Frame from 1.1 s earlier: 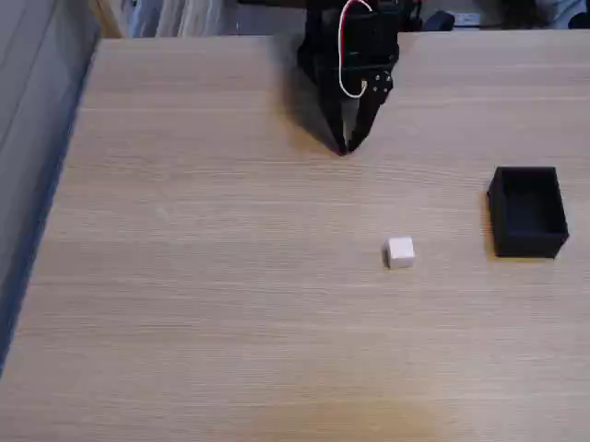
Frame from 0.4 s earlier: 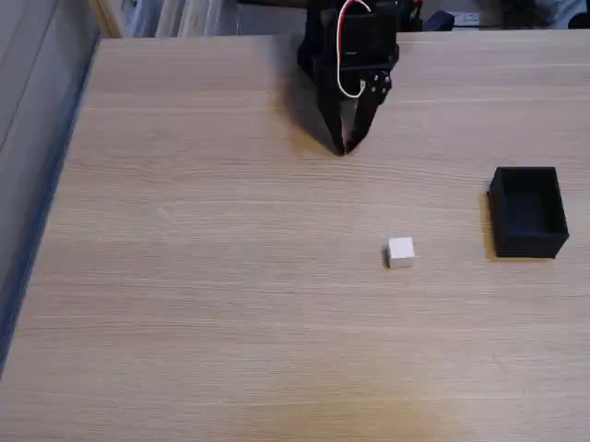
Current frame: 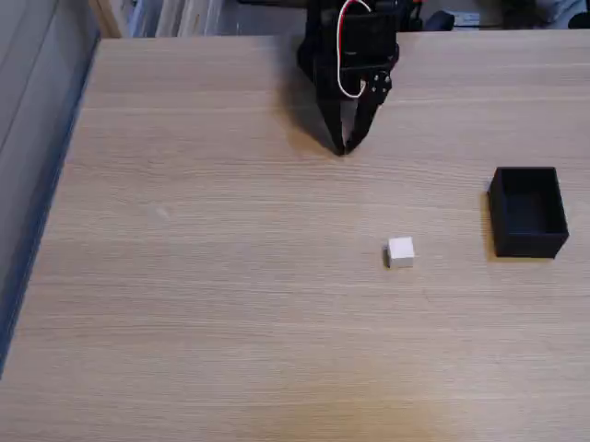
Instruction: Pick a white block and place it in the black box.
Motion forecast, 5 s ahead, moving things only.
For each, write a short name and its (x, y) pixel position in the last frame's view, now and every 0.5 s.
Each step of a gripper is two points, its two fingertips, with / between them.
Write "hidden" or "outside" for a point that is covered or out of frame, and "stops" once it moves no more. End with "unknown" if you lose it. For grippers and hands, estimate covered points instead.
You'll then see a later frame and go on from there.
white block: (400, 252) (400, 252) (400, 252) (400, 252) (400, 252) (400, 252) (400, 252) (400, 252) (400, 252) (400, 252) (386, 234)
gripper: (346, 151)/(346, 151) (346, 151)/(346, 151) (347, 144)/(347, 144) (371, 140)/(385, 139) (383, 170)/(416, 169) (382, 207)/(418, 207) (378, 232)/(414, 233) (382, 250)/(418, 252) (381, 252)/(417, 254) (382, 258)/(412, 260) (380, 249)/(396, 249)

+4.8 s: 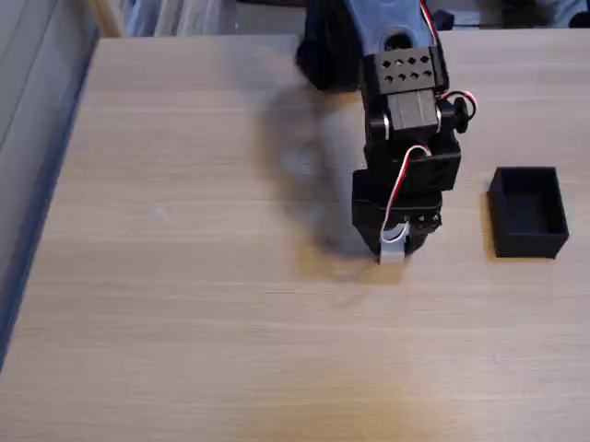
white block: (392, 250) (378, 211) (441, 122) (530, 125) (560, 158) (537, 204) (532, 213) stops
gripper: (381, 254)/(398, 255) (368, 213)/(385, 213) (437, 129)/(454, 125) (538, 119)/(555, 113) (550, 173)/(568, 168) (534, 178)/(566, 170) (482, 170)/(482, 170) (399, 176)/(399, 176) (356, 164)/(356, 164) (348, 151)/(348, 151) (348, 152)/(351, 151)

